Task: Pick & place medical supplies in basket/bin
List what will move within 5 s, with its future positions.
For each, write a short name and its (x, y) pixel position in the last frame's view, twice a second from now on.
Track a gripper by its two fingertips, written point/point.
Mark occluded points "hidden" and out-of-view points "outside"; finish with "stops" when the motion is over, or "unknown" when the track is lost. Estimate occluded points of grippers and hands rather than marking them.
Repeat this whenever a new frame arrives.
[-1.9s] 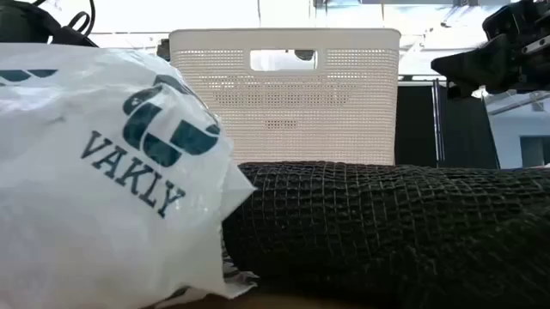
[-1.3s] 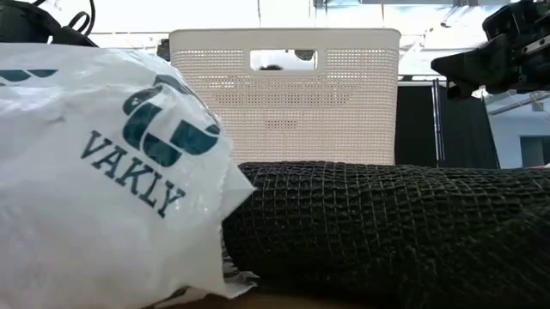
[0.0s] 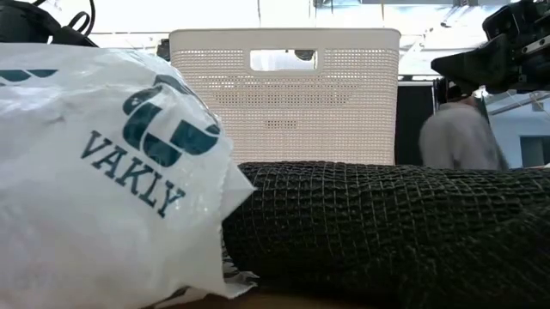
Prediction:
robot's left gripper: (143, 104)/(139, 102) (143, 104)/(139, 102) (143, 104)/(139, 102) (143, 104)/(139, 102) (143, 104)/(139, 102) (143, 102)/(140, 100) (144, 91)/(141, 87) (137, 49)/(133, 44) (142, 7)/(137, 0) outside outside
robot's right gripper: (437, 91)/(437, 91) (437, 91)/(437, 91) (437, 91)/(437, 91) (437, 91)/(437, 91) (437, 91)/(437, 91) (437, 91)/(437, 91) (437, 90)/(437, 90) (440, 56)/(439, 57) (427, 62)/(425, 64) (421, 87)/(420, 88) (420, 88)/(419, 88)

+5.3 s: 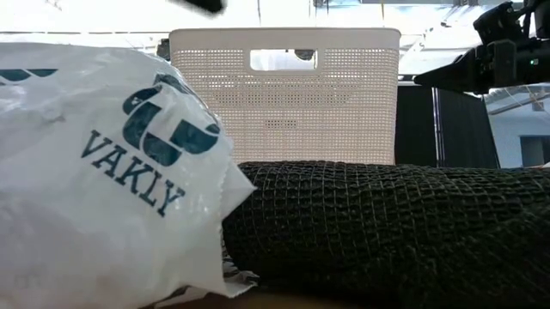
white Vakly plastic packet: (105, 175) (116, 185) (123, 196) (92, 119) (69, 13) hidden (266, 22) hidden hidden hidden hidden
black bandage roll: (400, 232) (404, 232) (415, 232) (421, 232) stops
robot's left gripper: (223, 2)/outside (141, 168)/outside (91, 174)/outside outside outside outside (288, 23)/(288, 23) (312, 117)/(312, 117) (317, 156)/(317, 156) (291, 55)/(288, 50) (194, 33)/(194, 33)
robot's right gripper: (420, 87)/(419, 88) (420, 78)/(419, 80) (420, 81)/(418, 83) (420, 82)/(418, 84) (419, 79)/(418, 80) (419, 69)/(418, 72) (418, 79)/(417, 81) (418, 91)/(417, 92) stops

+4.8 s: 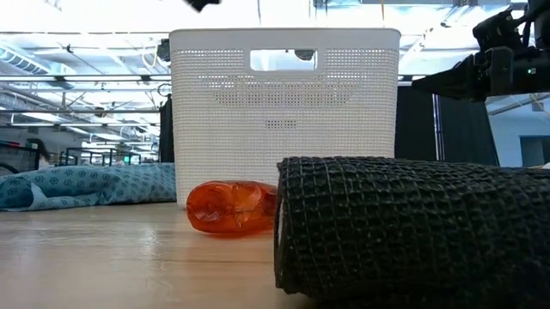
robot's left gripper: (222, 4)/(221, 3) (179, 50)/(179, 50) (176, 89)/(176, 89) (176, 85)/(176, 85) (177, 84)/(176, 83) (177, 75)/(176, 75) stops
robot's right gripper: (418, 94)/(417, 95) (418, 91)/(417, 92) (420, 80)/(417, 82) outside/(402, 2) (424, 30)/(419, 36) (462, 96)/(468, 105) (479, 111)/(498, 136) (460, 110)/(493, 146) (513, 188)/(542, 210) outside (530, 183)/(524, 190)

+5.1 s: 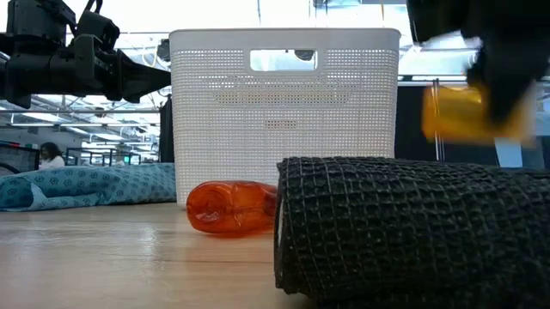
amber pill bottle with white cap: (481, 114) hidden (444, 0) (452, 15) hidden hidden hidden hidden hidden hidden hidden
white perforated plastic basket: (284, 118) (284, 118) (284, 118) (284, 118) (284, 118) (284, 118) (284, 118) (284, 118) (295, 118) (299, 118) (300, 118)
robot's left gripper: (178, 76)/(177, 75) (178, 76)/(177, 75) (178, 80)/(177, 79) (178, 80)/(177, 79) (178, 80)/(177, 79) (178, 85)/(176, 83) (177, 94)/(176, 92) (177, 98)/(175, 96) stops
robot's right gripper: (498, 136)/(494, 152) outside outside/(428, 13) (463, 46)/(443, 62) outside outside (286, 111)/(279, 113) (293, 164)/(279, 163) (313, 207)/(297, 203) (303, 200)/(283, 188) (295, 132)/(284, 117)

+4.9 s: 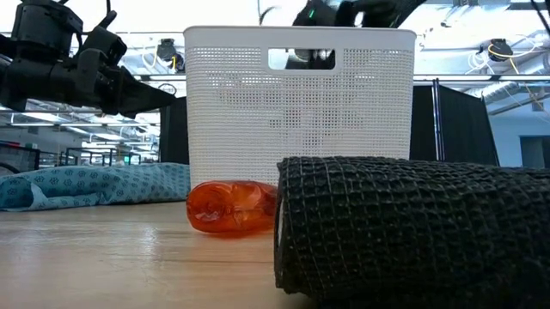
white perforated plastic basket: (300, 118) (300, 118) (300, 118) (300, 118) (309, 117) (315, 117) (315, 117) (314, 121) stops
robot's left gripper: (177, 99)/(177, 98) (177, 99)/(177, 97) (177, 99)/(177, 98) (177, 99)/(177, 98) (195, 60)/(194, 57) outside (246, 65)/(249, 64) (249, 92)/(251, 92) (217, 60)/(218, 57) (238, 114)/(257, 72) (220, 226)/(261, 208)
robot's right gripper: (298, 158)/(282, 142) outside (389, 20)/(389, 20) (409, 63)/(409, 63) (407, 73)/(407, 73) (408, 70)/(408, 70) (406, 71)/(406, 71) (406, 79)/(406, 79) stops

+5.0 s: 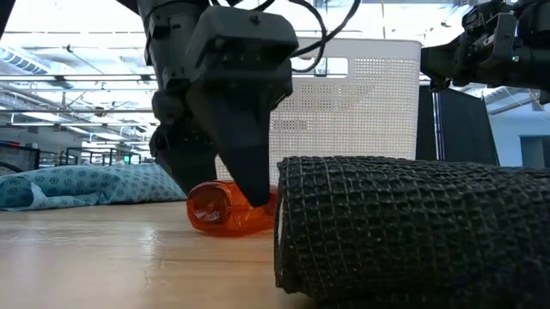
red-orange translucent medicine bottle: (238, 207) (236, 203) (210, 141) (183, 79) (156, 16) (223, 17) (290, 18) hidden hidden hidden hidden
robot's left gripper: (220, 226)/(261, 208) (217, 223)/(234, 218) (233, 74)/(237, 48) outside (161, 32)/(162, 23) (168, 25)/(172, 15) outside (324, 113)/(329, 108) (330, 135)/(333, 128) (311, 151)/(313, 148) (291, 177)/(289, 176)

